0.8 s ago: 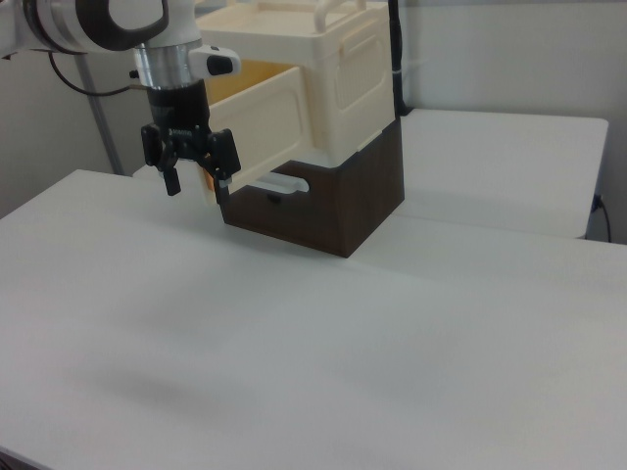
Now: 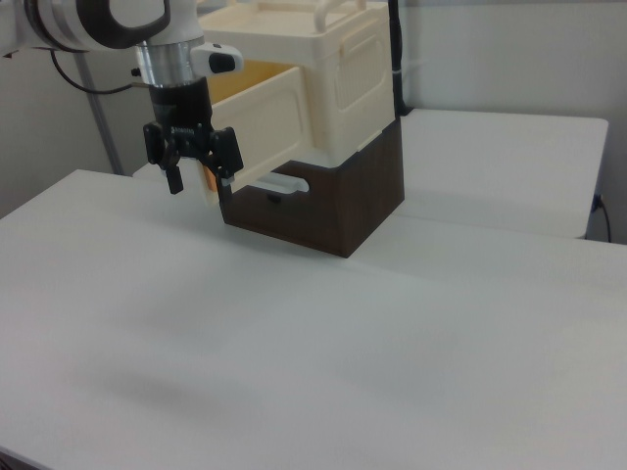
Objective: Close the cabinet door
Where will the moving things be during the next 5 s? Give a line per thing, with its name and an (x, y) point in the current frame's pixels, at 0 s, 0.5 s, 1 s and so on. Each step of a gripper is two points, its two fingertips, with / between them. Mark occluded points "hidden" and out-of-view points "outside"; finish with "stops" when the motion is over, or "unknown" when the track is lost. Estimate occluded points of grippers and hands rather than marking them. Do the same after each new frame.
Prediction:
cream cabinet door: (250, 133) (250, 133) (250, 133) (245, 129) (241, 125) (237, 121) (242, 113) (249, 106) (258, 101) stops
gripper: (225, 200)/(180, 193) (225, 201)/(181, 193) (211, 204)/(194, 202) (235, 183)/(230, 184) (246, 164)/(241, 165) (230, 149)/(225, 150) (210, 126)/(206, 127) (221, 108)/(217, 109) (237, 96)/(233, 96) (242, 87)/(238, 87) (223, 130)/(216, 128)

